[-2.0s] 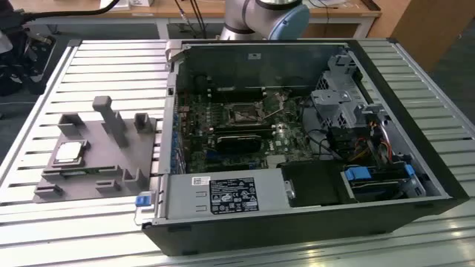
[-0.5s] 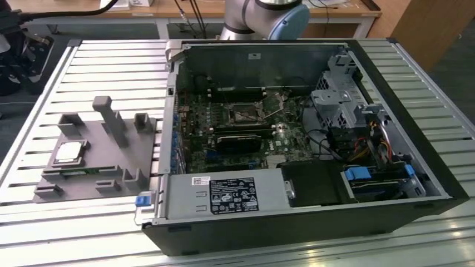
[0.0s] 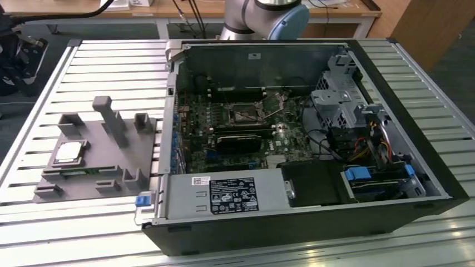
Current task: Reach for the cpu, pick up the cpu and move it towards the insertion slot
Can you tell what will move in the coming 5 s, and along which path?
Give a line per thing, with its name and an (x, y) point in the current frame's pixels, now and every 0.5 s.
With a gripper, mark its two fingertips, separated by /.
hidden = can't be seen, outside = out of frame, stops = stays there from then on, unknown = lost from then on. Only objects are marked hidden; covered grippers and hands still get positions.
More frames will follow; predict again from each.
black two-finger gripper: (0, 96)/(32, 93) (0, 99)/(34, 96) (0, 102)/(42, 99) (9, 105)/(49, 103) (17, 108)/(56, 106) (15, 112)/(59, 110) (13, 116)/(61, 113) (15, 119)/(63, 116) (18, 123)/(65, 120) (20, 127)/(67, 124) (23, 131)/(69, 128)

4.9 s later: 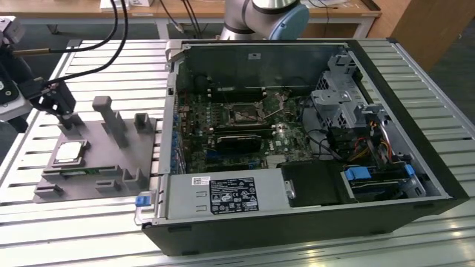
black two-finger gripper: (22, 131)/(68, 127) (25, 134)/(70, 131) (27, 138)/(72, 134) (30, 141)/(74, 137) (32, 144)/(77, 140) (35, 146)/(79, 142) (37, 149)/(81, 145) (40, 151)/(82, 148) (42, 153)/(83, 149) (44, 154)/(84, 150) (46, 155)/(84, 151)

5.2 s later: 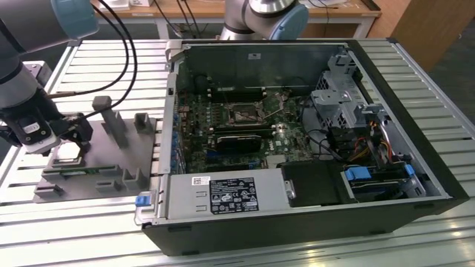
silver square CPU: (68, 152) (68, 152) (68, 152) (68, 152) (68, 152) (68, 152) (68, 152) (65, 149) (62, 146) (60, 144) (58, 142)
black two-finger gripper: (47, 155)/(85, 151) (48, 155)/(84, 152) (50, 156)/(83, 152) (52, 156)/(82, 152) (54, 156)/(81, 153) (56, 156)/(80, 153) (56, 156)/(80, 153) (53, 153)/(78, 150) (50, 150)/(75, 147) (48, 148)/(74, 145) (46, 147)/(72, 144)

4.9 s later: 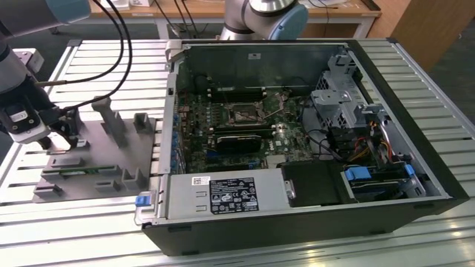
silver square CPU: (59, 142) (57, 141) (56, 140) (54, 138) (53, 137) (51, 135) (50, 133) (49, 132) (48, 131) (47, 130) (44, 126)
black two-finger gripper: (47, 147)/(73, 144) (45, 145)/(71, 143) (44, 144)/(70, 141) (42, 143)/(69, 140) (41, 141)/(68, 139) (39, 140)/(67, 137) (38, 138)/(65, 136) (36, 137)/(64, 134) (35, 135)/(63, 133) (34, 134)/(63, 132) (31, 130)/(60, 129)

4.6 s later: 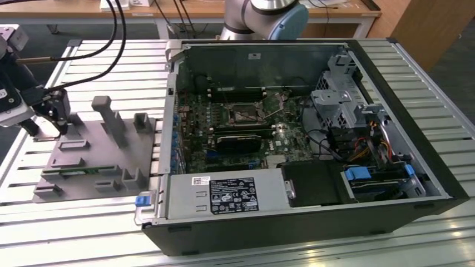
silver square CPU: (47, 130) (43, 126) (39, 121) (36, 117) (29, 110) (21, 99) (12, 89) (5, 80) (1, 71) (0, 63) (3, 61)
black two-finger gripper: (34, 133)/(62, 132) (30, 129)/(59, 128) (26, 125)/(55, 123) (22, 121)/(52, 119) (16, 113)/(46, 111) (9, 102)/(38, 100) (3, 92)/(30, 90) (0, 82)/(23, 80) (0, 72)/(17, 70) (0, 62)/(11, 61) (0, 61)/(18, 59)

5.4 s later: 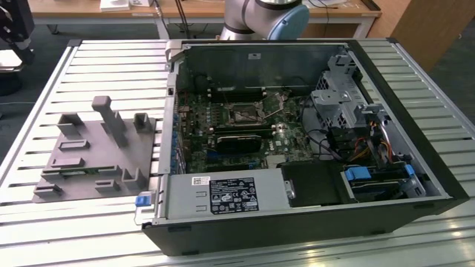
silver square CPU: (7, 59) (14, 59) (22, 59) (31, 59) (39, 59) (47, 59) (53, 59) (59, 58) (64, 58) (70, 57) (77, 56)
black two-finger gripper: (0, 60)/(27, 59) (1, 60)/(35, 59) (5, 60)/(43, 59) (14, 60)/(51, 59) (22, 60)/(60, 59) (30, 60)/(67, 59) (36, 60)/(73, 59) (42, 60)/(78, 59) (47, 60)/(83, 59) (53, 60)/(89, 59) (60, 60)/(96, 59)

